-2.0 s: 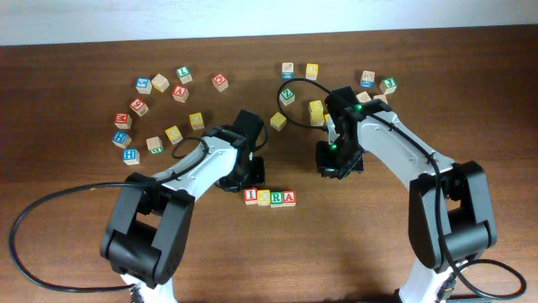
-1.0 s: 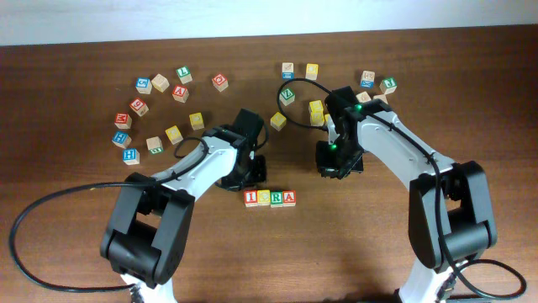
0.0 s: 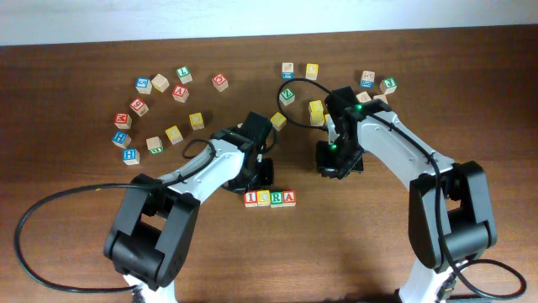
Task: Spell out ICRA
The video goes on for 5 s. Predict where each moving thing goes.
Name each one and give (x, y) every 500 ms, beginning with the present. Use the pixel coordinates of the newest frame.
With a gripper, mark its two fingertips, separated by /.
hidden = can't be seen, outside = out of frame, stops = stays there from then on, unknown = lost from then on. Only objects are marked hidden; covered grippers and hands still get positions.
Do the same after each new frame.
robot's left gripper: (262, 187)/(262, 187) (211, 159)/(212, 159) (162, 171)/(163, 170) stops
robot's right gripper: (323, 175)/(325, 175) (298, 213)/(299, 213) (279, 221)/(280, 221) (279, 220)/(279, 220) (273, 218)/(273, 218) (272, 216)/(273, 216) (272, 217)/(272, 217) (290, 216)/(290, 216) (285, 213)/(286, 213) (280, 214)/(280, 214) (276, 210)/(276, 210)

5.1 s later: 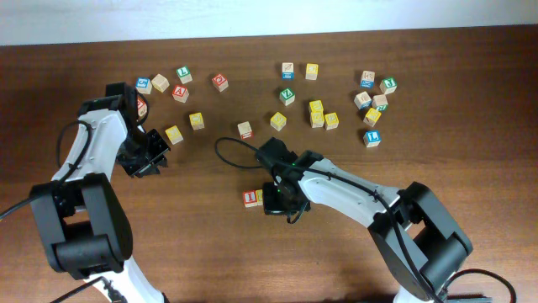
robot's left gripper: (161, 172)/(164, 169) (184, 195)/(184, 195) (230, 203)/(230, 203) (239, 200)/(239, 200) (240, 200)/(240, 200) (228, 202)/(238, 200) (212, 176)/(225, 172) (257, 176)/(257, 176) (261, 184)/(261, 184) (261, 186)/(261, 186) (242, 183)/(242, 183)
robot's right gripper: (276, 210)/(276, 210) (300, 187)/(300, 187) (318, 188)/(319, 188) (298, 193)/(299, 193) (295, 197)/(295, 197) (303, 201)/(305, 202) (311, 175)/(330, 178) (316, 177)/(328, 179) stops

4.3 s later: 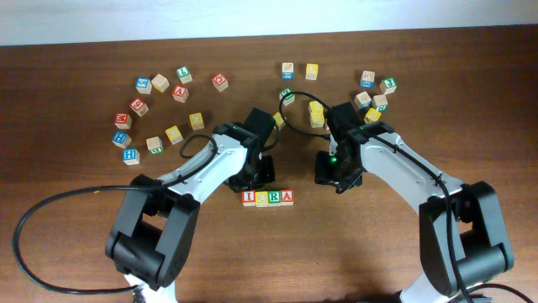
robot's left gripper: (261, 187)/(261, 187) (248, 177)/(248, 177) (246, 186)/(246, 186) (249, 188)/(249, 188) (249, 188)/(249, 188) (250, 189)/(250, 189) (251, 189)/(251, 189) (253, 189)/(253, 189) (205, 177)/(205, 177) (196, 202)/(196, 202) (218, 204)/(218, 204)
robot's right gripper: (317, 181)/(329, 183) (317, 181)/(329, 183) (317, 181)/(329, 183) (317, 181)/(329, 183) (317, 181)/(329, 183) (317, 181)/(329, 183) (318, 180)/(328, 182) (317, 180)/(328, 182) (310, 186)/(315, 187) (306, 193)/(307, 193) (300, 197)/(301, 197)

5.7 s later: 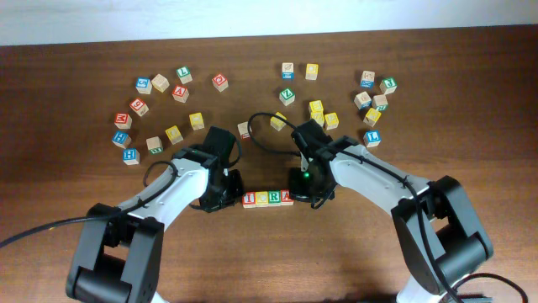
robot's left gripper: (234, 202)/(234, 202) (238, 201)/(238, 201) (239, 201)/(239, 201) (218, 197)/(234, 193) (225, 202)/(225, 202) (240, 205)/(240, 205) (230, 208)/(238, 206) (203, 199)/(218, 194) (137, 220)/(184, 201) (128, 268)/(174, 247) (128, 274)/(174, 252)
robot's right gripper: (296, 198)/(296, 198) (294, 198)/(294, 198) (294, 198)/(294, 198) (298, 196)/(306, 197) (301, 198)/(306, 198) (296, 203)/(298, 203) (294, 204)/(299, 204) (305, 197)/(315, 198) (363, 219)/(408, 221) (386, 249)/(429, 245) (395, 235)/(441, 235)

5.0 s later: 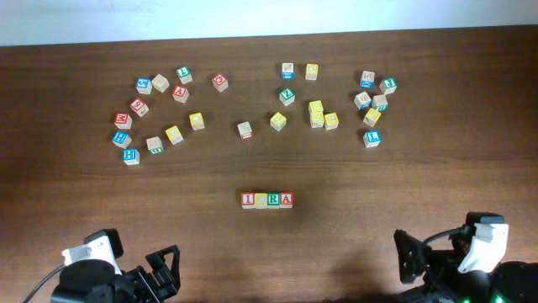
robot's left gripper: (128, 274)/(174, 252) (128, 275)/(174, 253) (128, 275)/(174, 253) (128, 275)/(174, 253) (128, 275)/(174, 253) (128, 275)/(174, 253) (128, 275)/(174, 253) (136, 209)/(188, 215) (129, 180)/(183, 189) (131, 184)/(180, 185) (134, 194)/(179, 191)
robot's right gripper: (396, 229)/(443, 229) (364, 187)/(410, 171) (366, 185)/(410, 175) (375, 183)/(419, 179) stops

